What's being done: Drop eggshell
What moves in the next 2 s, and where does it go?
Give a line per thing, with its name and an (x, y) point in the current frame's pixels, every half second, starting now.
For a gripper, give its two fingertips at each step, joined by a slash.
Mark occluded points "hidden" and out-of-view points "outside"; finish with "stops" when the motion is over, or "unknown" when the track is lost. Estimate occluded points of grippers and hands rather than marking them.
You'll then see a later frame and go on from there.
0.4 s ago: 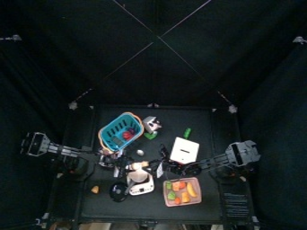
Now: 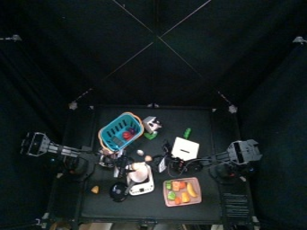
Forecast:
tan eggshell half: (148, 158) (150, 146) (152, 138) (152, 136) (150, 142)
robot's right gripper: (147, 164)/(150, 160) (148, 149)/(153, 147) (150, 142)/(155, 139) (150, 139)/(155, 136) (149, 138)/(156, 135)

